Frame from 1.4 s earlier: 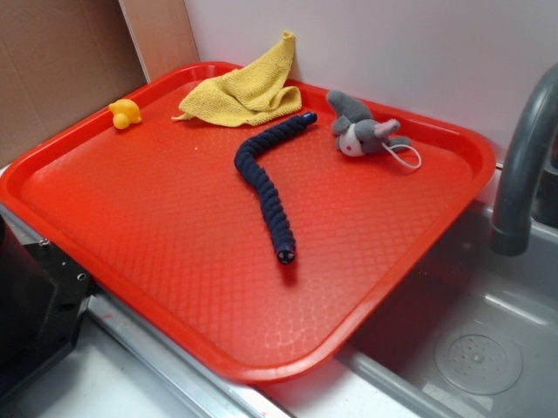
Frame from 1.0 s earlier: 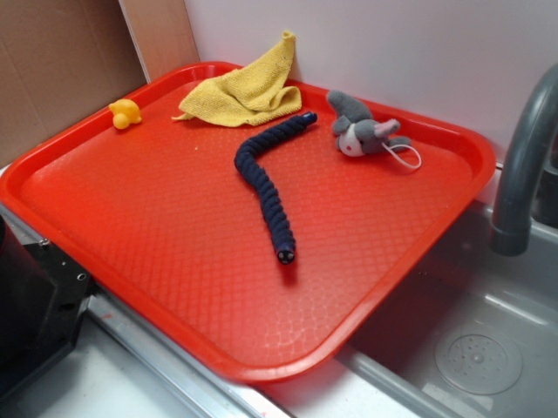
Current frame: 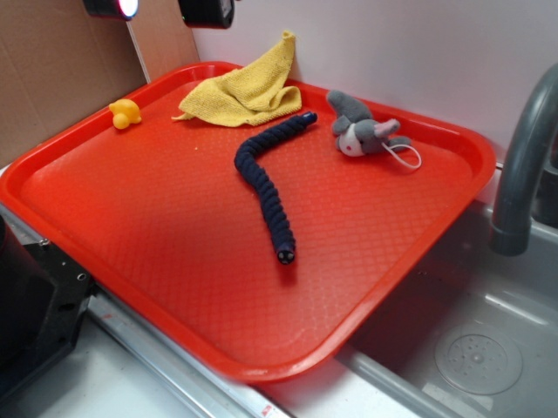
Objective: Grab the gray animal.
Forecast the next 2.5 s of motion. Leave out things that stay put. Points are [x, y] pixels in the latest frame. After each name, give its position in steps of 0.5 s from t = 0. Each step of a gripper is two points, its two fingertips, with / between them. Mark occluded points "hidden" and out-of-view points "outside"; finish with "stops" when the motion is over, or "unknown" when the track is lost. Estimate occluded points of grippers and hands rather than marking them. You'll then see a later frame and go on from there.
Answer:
gray plush animal: [364, 128] [364, 128] [364, 128] [363, 130] [356, 138] [281, 104]
robot's right gripper: [134, 18]/[209, 22] [250, 73]/[322, 71] [328, 89]/[402, 84] [308, 112]/[375, 109] [318, 144]/[362, 148] [247, 70]/[279, 72]

